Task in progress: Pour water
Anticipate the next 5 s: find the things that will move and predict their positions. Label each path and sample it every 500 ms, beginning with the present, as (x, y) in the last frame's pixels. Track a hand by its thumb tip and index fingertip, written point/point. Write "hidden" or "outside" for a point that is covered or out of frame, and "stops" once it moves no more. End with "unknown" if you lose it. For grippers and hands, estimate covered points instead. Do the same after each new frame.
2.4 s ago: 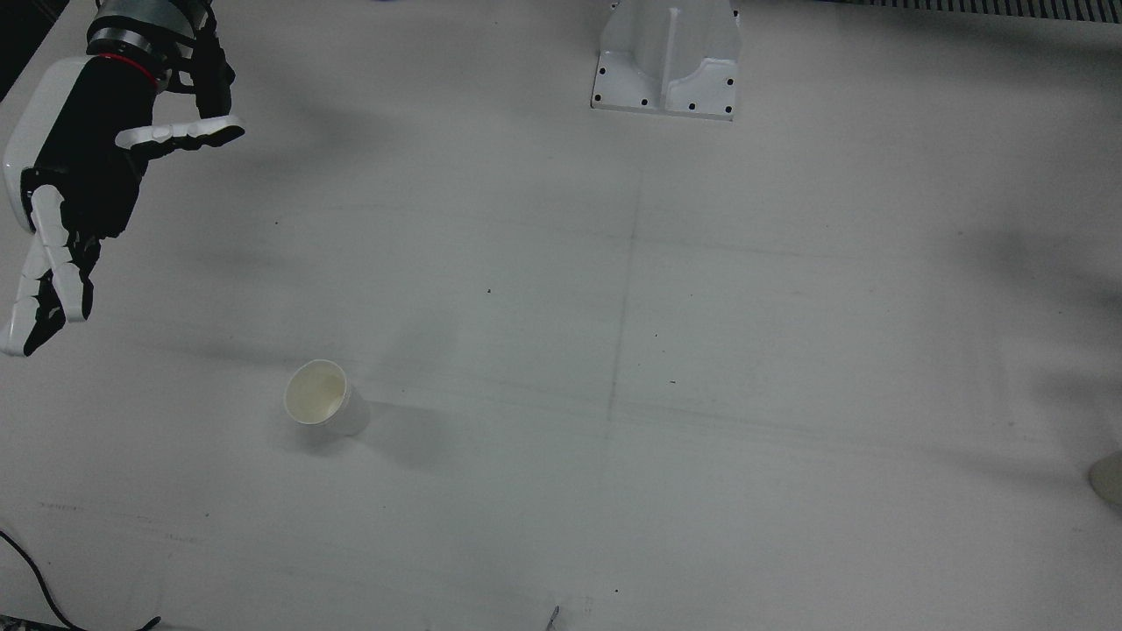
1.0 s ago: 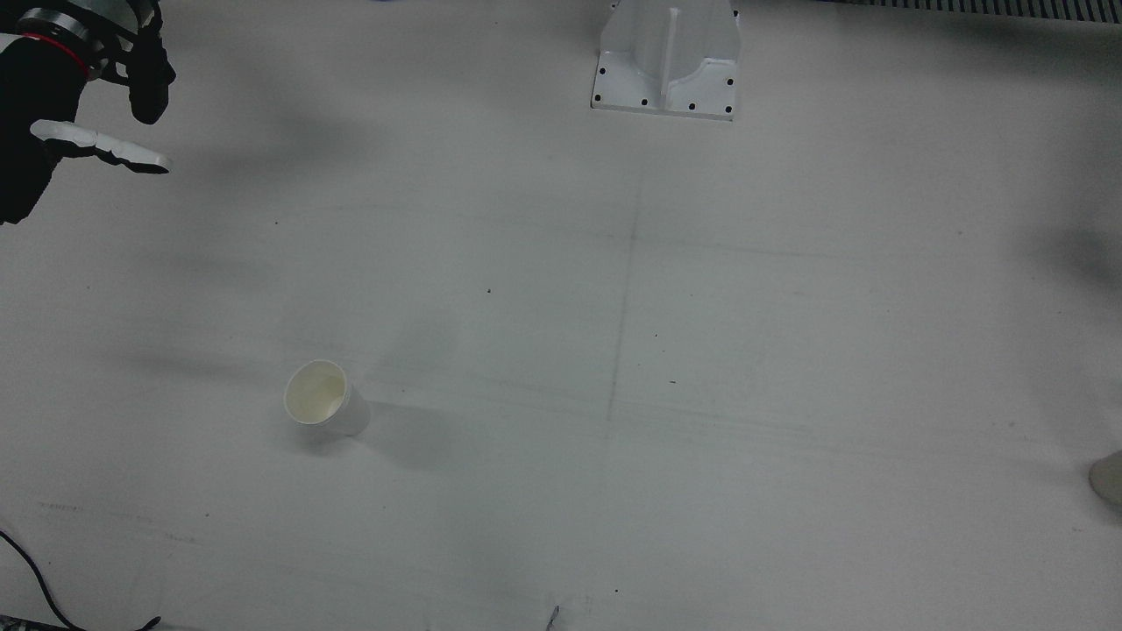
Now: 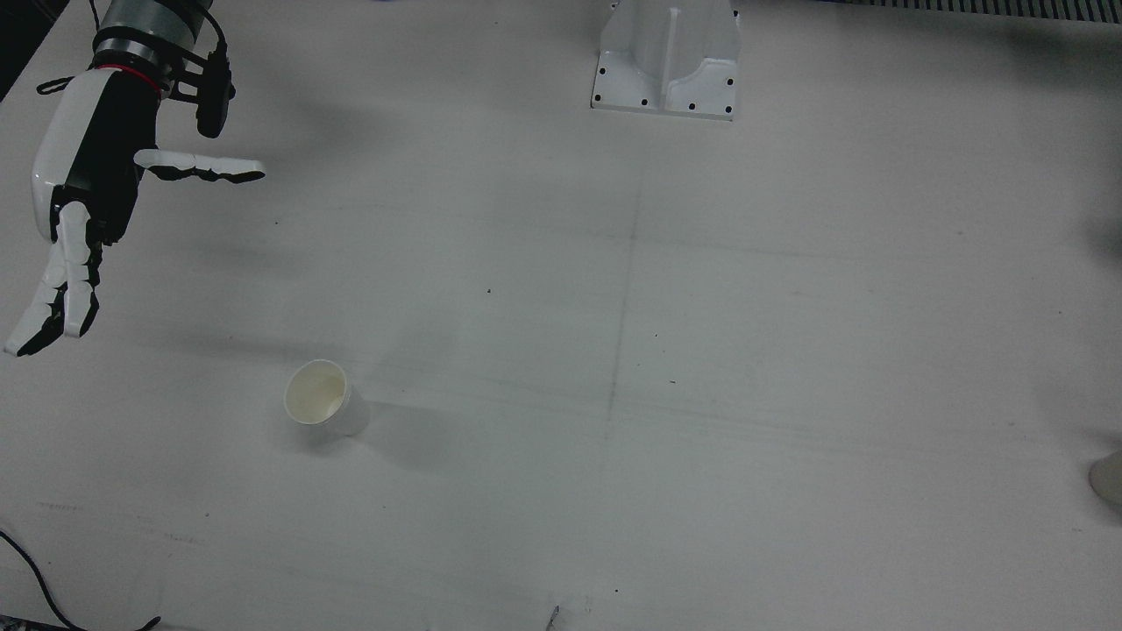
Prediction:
left robot hand: (265, 170)/(75, 337) (270, 172)/(87, 338) (275, 174)/(99, 339) (280, 175)/(110, 340) (279, 175)/(110, 339) (280, 175)/(112, 338) (281, 173)/(114, 337) (282, 172)/(117, 337) (282, 171)/(116, 338) (280, 169)/(114, 338) (282, 186)/(118, 353)

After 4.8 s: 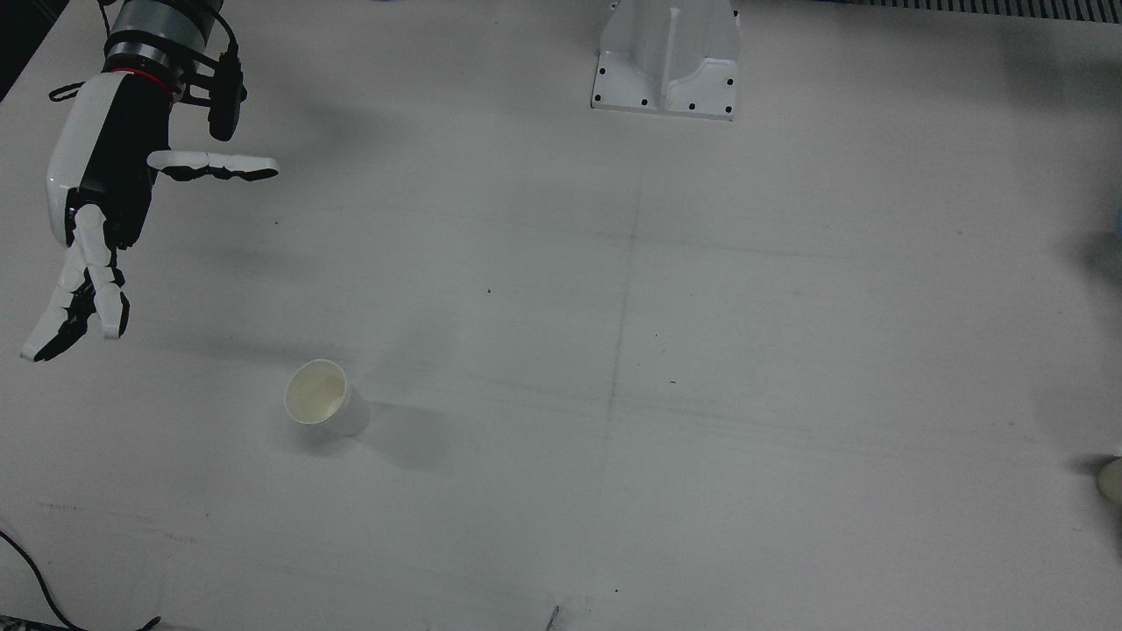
grey-beige cup: (1119, 482) (1119, 475) (1119, 468) (1118, 464) stops
left robot hand: (279, 168)/(112, 338) (287, 219)/(127, 379) (296, 270)/(143, 421) (323, 302)/(192, 441) (358, 325)/(256, 452) (354, 331)/(258, 453) (344, 335)/(250, 453) (349, 343)/(263, 456) (365, 355)/(290, 463) (381, 368)/(317, 470) (382, 378)/(355, 427)

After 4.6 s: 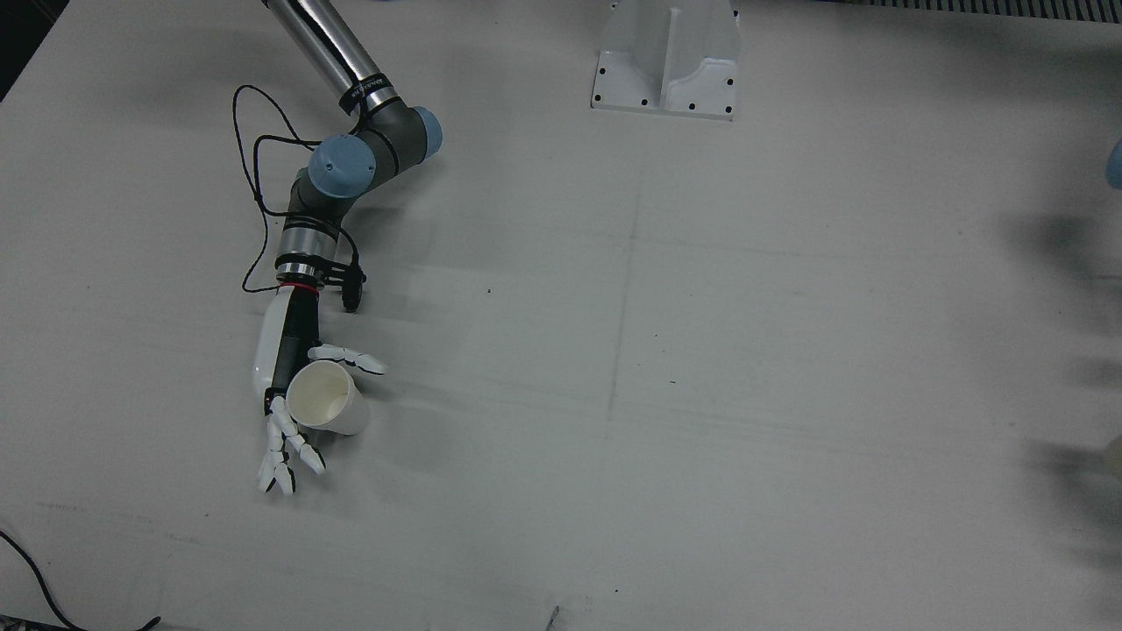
white paper cup: (326, 398) (333, 389) (329, 382) (325, 376) (330, 361) (433, 265) (535, 174) (601, 243) (456, 239) (338, 244) (289, 273)
grey-beige cup: (1120, 457) (1111, 455) (992, 423) (872, 392) (761, 360) (723, 335) (685, 310) (693, 312) (808, 382) (892, 433) hidden
left robot hand: (384, 370)/(323, 471) (382, 378)/(359, 420) (381, 372)/(350, 418) (380, 366)/(341, 415) (385, 351)/(343, 404) (455, 244)/(448, 317) (525, 142)/(553, 235) (605, 216)/(622, 295) (498, 240)/(460, 301) (406, 263)/(330, 311) (358, 284)/(287, 333)
right robot hand: outside outside outside outside (734, 327)/(728, 383) (709, 296)/(689, 358) (685, 266)/(652, 333) (688, 269)/(658, 334) (780, 344)/(774, 412) (847, 398)/(859, 468) outside

